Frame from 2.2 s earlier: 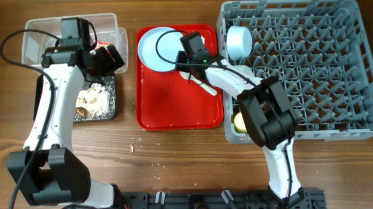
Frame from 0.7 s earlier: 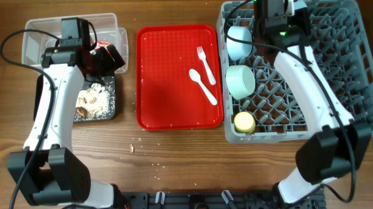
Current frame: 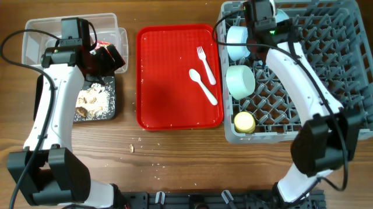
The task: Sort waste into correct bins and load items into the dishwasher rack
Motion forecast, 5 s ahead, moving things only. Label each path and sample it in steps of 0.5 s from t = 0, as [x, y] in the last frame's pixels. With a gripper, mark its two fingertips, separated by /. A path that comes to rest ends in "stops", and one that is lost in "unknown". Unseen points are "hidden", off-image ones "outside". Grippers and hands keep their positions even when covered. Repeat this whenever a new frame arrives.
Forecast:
white plastic spoon: [203, 87] [203, 87] [203, 88] [203, 90] [214, 91] [242, 91] [270, 91] stops
white plastic fork: [206, 65] hidden hidden hidden hidden hidden [206, 65] [206, 65] [206, 65] [210, 64] [226, 53]
robot's right gripper: [268, 36]/[291, 29] [190, 80]/[204, 78] [196, 91]/[208, 90] [195, 88]/[202, 84] [201, 86]/[203, 85] [281, 45]/[283, 45] [271, 69]/[284, 70] [213, 38]/[222, 37] [198, 57]/[206, 55] [206, 70]/[207, 69] [220, 45]/[222, 45]

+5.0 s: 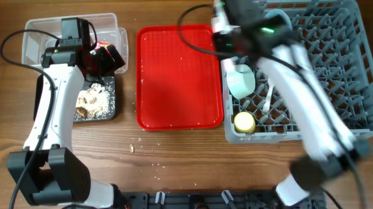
white plastic fork: [226, 53] [277, 90] [263, 113] stops
robot's left gripper: [95, 77]/[120, 62] [95, 77]/[120, 62] [95, 77]/[120, 62] [95, 77]/[120, 62] [95, 77]/[120, 62] [95, 77]/[120, 62] [95, 77]/[120, 62] [95, 77]/[120, 62] [93, 49]/[120, 39] [100, 92]/[128, 92] [101, 112]/[129, 112]
robot's right gripper: [220, 45]/[222, 45] [278, 81]/[280, 81] [263, 89]/[283, 90] [238, 65]/[266, 76] [222, 48]/[252, 36] [236, 112]/[265, 98] [244, 117]/[273, 104] stops

